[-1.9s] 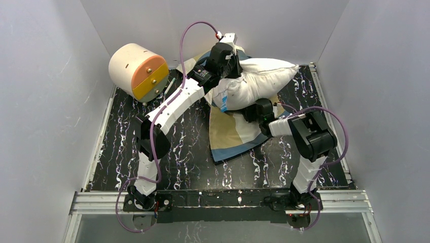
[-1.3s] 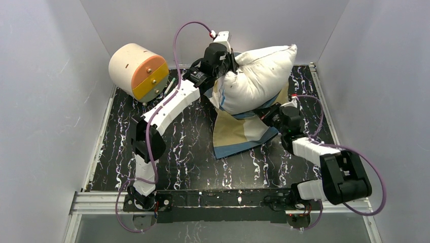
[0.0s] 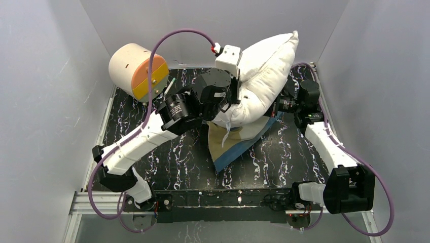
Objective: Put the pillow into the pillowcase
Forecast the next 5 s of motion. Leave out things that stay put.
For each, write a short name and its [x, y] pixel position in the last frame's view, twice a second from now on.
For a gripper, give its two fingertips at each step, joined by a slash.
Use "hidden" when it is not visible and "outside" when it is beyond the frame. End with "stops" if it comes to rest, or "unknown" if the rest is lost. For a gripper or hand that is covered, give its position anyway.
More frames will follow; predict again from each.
white pillow: [257, 84] [241, 87] [248, 97] [248, 96] [241, 94] [237, 93] stops
robot's left gripper: [235, 80]/[237, 81] [217, 88]/[219, 88] [229, 99]/[230, 99] [230, 99]/[231, 99] [215, 93]/[216, 92] [214, 95]/[215, 95] stops
robot's right gripper: [248, 110]/[248, 110] [261, 111]/[261, 111] [269, 118]/[272, 120] [273, 113]/[278, 119] [278, 123]/[278, 123] [274, 113]/[275, 115] [265, 108]/[269, 111] [263, 112]/[269, 116] [267, 116]/[269, 117] [269, 109]/[269, 109] [266, 98]/[266, 98]

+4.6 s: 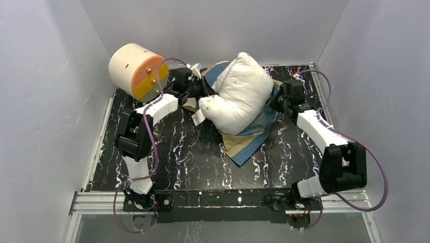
white pillow: [236, 94] [236, 94] [236, 94] [235, 94] [234, 94] [234, 94] [234, 95] [236, 92] [239, 83] [240, 84] [243, 96]
blue, tan and cream pillowcase: [238, 111] [239, 111] [238, 111] [238, 111] [237, 111] [237, 109] [236, 102] [235, 101] [232, 108] [228, 108] [223, 104]
robot's left gripper: [214, 97]/[215, 96] [214, 97]/[215, 97] [214, 97]/[215, 97] [213, 96]/[215, 96] [213, 96]/[214, 96] [215, 97]/[216, 97] [213, 104]/[215, 104] [212, 103]/[227, 107] [217, 67]/[235, 77] [231, 59]/[244, 70] [249, 61]/[262, 71]
robot's right gripper: [267, 102]/[267, 102] [267, 98]/[268, 99] [266, 108]/[270, 114] [260, 112]/[265, 119] [263, 121]/[264, 122] [260, 99]/[260, 99] [244, 89]/[244, 89] [251, 90]/[251, 90] [251, 86]/[251, 86] [253, 90]/[253, 90] [255, 99]/[255, 99]

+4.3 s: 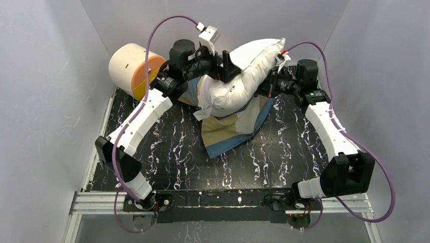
white pillow: [239, 81] [242, 92] [245, 104] [245, 106] [244, 106] [243, 105] [243, 95] [242, 95] [244, 107] [243, 112] [242, 107]
blue, tan and cream pillowcase: [230, 109] [225, 105] [219, 102] [218, 100] [219, 100] [220, 99] [231, 108] [234, 111] [223, 104] stops
robot's left gripper: [225, 59]/[240, 71] [239, 57]/[251, 67] [254, 93]/[257, 95] [255, 98]/[259, 99] [245, 95]/[248, 96] [241, 101]/[253, 105] [227, 83]/[245, 90] [244, 56]/[262, 67] [253, 103]/[255, 104] [254, 101]/[256, 102] [243, 83]/[260, 93]
robot's right gripper: [251, 89]/[251, 89] [254, 98]/[254, 98] [264, 107]/[264, 107] [274, 105]/[274, 105] [275, 105]/[275, 105] [265, 101]/[265, 101] [268, 90]/[268, 90] [265, 92]/[265, 92] [270, 105]/[270, 105] [274, 107]/[274, 107] [270, 102]/[270, 102]

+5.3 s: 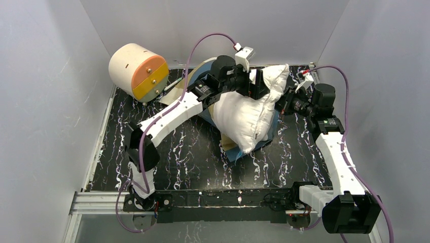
white pillow: [243, 105] [243, 104] [241, 112] [241, 110] [241, 109] [237, 109] [239, 115] stops
robot's left gripper: [252, 82]/[269, 93] [250, 65]/[271, 77] [257, 98]/[259, 99] [253, 104]/[256, 105] [253, 105]/[255, 105] [256, 105]/[258, 105] [256, 124]/[258, 124] [257, 124]/[259, 125] [256, 124]/[258, 124] [255, 124]/[257, 125] [256, 118]/[258, 119]
robot's right gripper: [269, 101]/[269, 101] [268, 100]/[268, 100] [271, 109]/[271, 109] [273, 110]/[273, 110] [264, 106]/[264, 106] [258, 102]/[258, 102] [271, 140]/[272, 140] [282, 126]/[284, 127] [277, 131]/[278, 131] [276, 132]/[276, 132] [272, 116]/[272, 116]

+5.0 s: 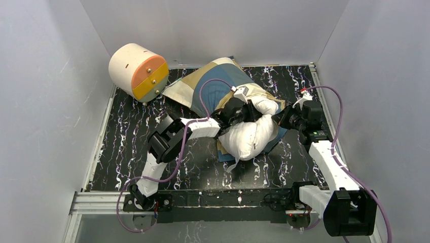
white pillow: [239, 115] [237, 112] [231, 119] [226, 119] [224, 116] [225, 115] [224, 115] [223, 116] stops
blue, tan and cream pillowcase: [222, 102] [224, 104] [220, 101] [217, 101] [216, 101] [215, 99] [214, 99] [213, 99] stops
robot's left gripper: [256, 118]/[258, 118] [257, 116]/[260, 116] [243, 120]/[254, 122] [232, 118]/[246, 120] [239, 103]/[254, 110] [247, 117]/[248, 118] [250, 124]/[252, 125] [246, 121]/[248, 121] [245, 121]/[247, 121] [244, 121]/[246, 122] [241, 121]/[243, 121]
robot's right gripper: [272, 116]/[272, 116] [261, 112]/[261, 112] [257, 119]/[257, 119] [254, 122]/[254, 122] [256, 116]/[256, 116] [268, 119]/[268, 119] [284, 75]/[284, 75] [274, 126]/[277, 128] [268, 124]/[272, 126] [261, 124]/[266, 126] [255, 122]/[261, 124]

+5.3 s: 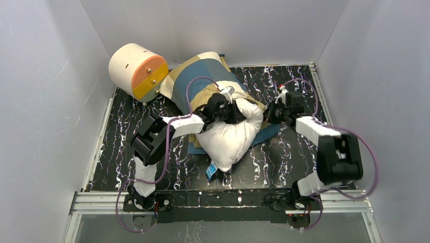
robot's left gripper: [241, 119]/[242, 119] [241, 116]/[243, 116] [241, 115]/[244, 116] [232, 118]/[245, 122] [239, 101]/[253, 110] [246, 121]/[248, 121] [252, 118]/[254, 119] [237, 112]/[251, 117] [243, 100]/[257, 109] [246, 112]/[248, 113] [245, 109]/[247, 110]
robot's right gripper: [260, 117]/[260, 117] [256, 113]/[256, 113] [249, 112]/[249, 112] [253, 114]/[253, 114] [254, 113]/[254, 113] [257, 118]/[257, 118] [255, 119]/[255, 119] [260, 116]/[260, 116] [261, 114]/[261, 114] [264, 116]/[264, 116] [258, 109]/[258, 109]

